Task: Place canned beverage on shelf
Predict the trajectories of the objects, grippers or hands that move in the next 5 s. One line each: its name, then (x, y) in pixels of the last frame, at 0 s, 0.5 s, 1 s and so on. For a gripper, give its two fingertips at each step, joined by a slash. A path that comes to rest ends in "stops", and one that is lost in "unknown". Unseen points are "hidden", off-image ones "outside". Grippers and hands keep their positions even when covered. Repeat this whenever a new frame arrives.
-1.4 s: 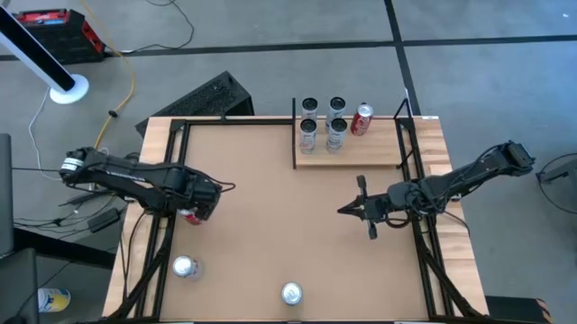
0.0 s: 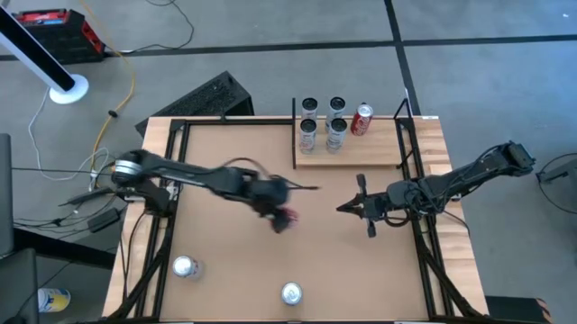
red soda can: (287, 217) (298, 215) (308, 212) (313, 212) stops
robot's left gripper: (274, 205)/(284, 217) (316, 203)/(321, 219) (310, 200)/(316, 219) (312, 196)/(319, 216) (279, 165)/(285, 189) (241, 176)/(250, 200) (257, 187)/(260, 209) (260, 191)/(260, 212) stops
robot's right gripper: (337, 210)/(337, 209) (345, 209)/(345, 208) (347, 208)/(347, 208) (347, 208)/(347, 208) (340, 211)/(339, 209) (331, 212)/(331, 211) (317, 215)/(316, 209) (316, 215)/(315, 197) (316, 213)/(315, 192) (316, 217)/(314, 197) (314, 218)/(312, 199)

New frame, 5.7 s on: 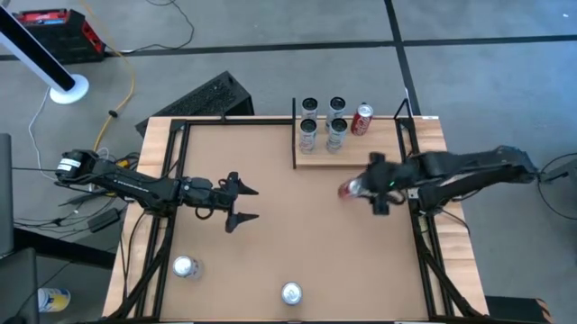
red soda can: (352, 188) (364, 157) (363, 146) (363, 144) (364, 142) (363, 142) (363, 141) (363, 139) stops
robot's right gripper: (355, 198)/(355, 181) (368, 163)/(370, 147) (365, 149)/(367, 134) (365, 147)/(368, 132) (367, 143)/(371, 126) (375, 153)/(379, 138) (374, 147)/(374, 147) (373, 142)/(373, 142) (375, 140)/(375, 140) (361, 135)/(361, 134) (359, 132)/(359, 131)

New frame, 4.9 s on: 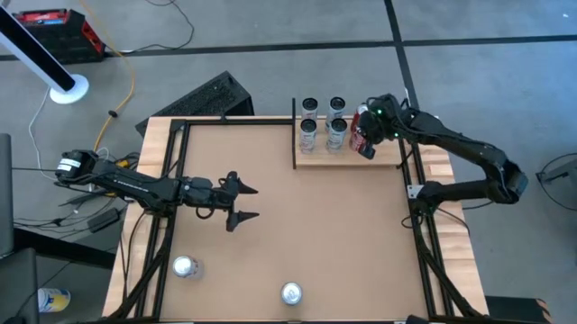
robot's right gripper: (357, 132)/(357, 132) (364, 135)/(364, 135) (367, 132)/(367, 132) (374, 136)/(374, 136) (375, 126)/(375, 126) (376, 146)/(376, 146) (371, 121)/(372, 121) (373, 146)/(373, 146) (369, 121)/(369, 121) (373, 138)/(374, 138) (362, 154)/(362, 153)

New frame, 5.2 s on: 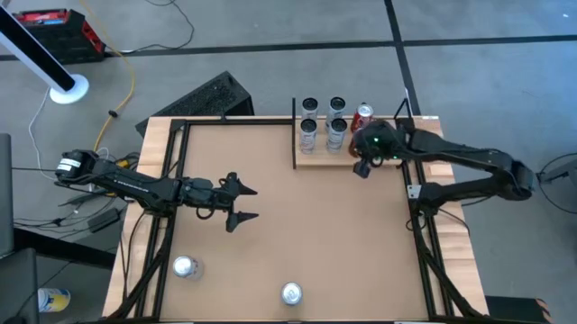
robot's left gripper: (258, 193)/(259, 214) (258, 193)/(259, 214) (258, 193)/(259, 214) (258, 193)/(259, 214) (258, 193)/(259, 214) (258, 193)/(259, 214) (258, 193)/(259, 214) (258, 193)/(259, 214) (258, 195)/(259, 215) (263, 210)/(259, 233) (295, 233)/(290, 259)
robot's right gripper: (353, 149)/(353, 149) (353, 135)/(353, 135) (359, 123)/(359, 123) (361, 126)/(362, 126) (371, 124)/(371, 124) (387, 143)/(387, 142) (379, 142)/(379, 142) (378, 139)/(378, 138) (375, 139)/(376, 139) (356, 165)/(357, 165) (344, 208)/(344, 207)

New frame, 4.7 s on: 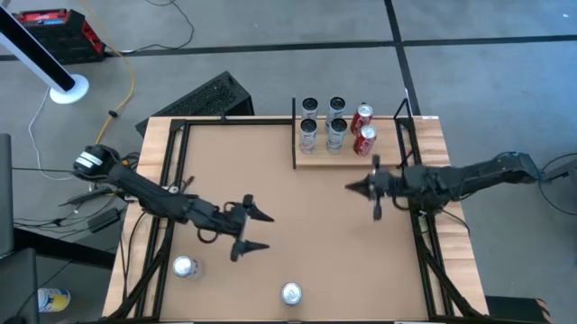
silver soda can: (291, 293) (291, 293) (291, 293) (291, 293) (291, 293) (291, 293) (293, 290) (294, 287) (306, 249) (316, 209) (315, 203)
robot's left gripper: (273, 219)/(268, 243) (306, 240)/(300, 267) (309, 256)/(299, 285) (305, 277)/(291, 302) (305, 280)/(291, 304) (306, 286)/(291, 308) (303, 283)/(289, 304) (301, 286)/(289, 303) (322, 248)/(312, 265) (322, 195)/(317, 211) (324, 191)/(319, 210)
robot's right gripper: (346, 184)/(346, 184) (342, 204)/(342, 203) (340, 198)/(340, 198) (339, 203)/(339, 202) (341, 210)/(341, 210) stops

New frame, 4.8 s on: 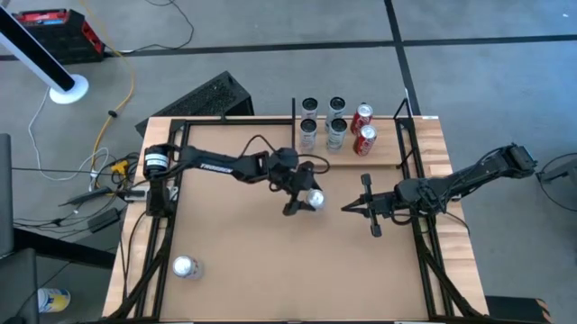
robot's left gripper: (323, 191)/(317, 209) (325, 188)/(320, 208) (272, 159)/(273, 181) (252, 167)/(253, 190) stops
robot's right gripper: (341, 210)/(341, 210) (341, 210)/(341, 210) (341, 210)/(341, 208) (327, 195)/(327, 193) (316, 192)/(317, 178) (320, 200)/(317, 184) (315, 203)/(310, 187) (313, 202)/(310, 185) (313, 203)/(311, 185) (312, 198)/(311, 174) (315, 209)/(311, 184)

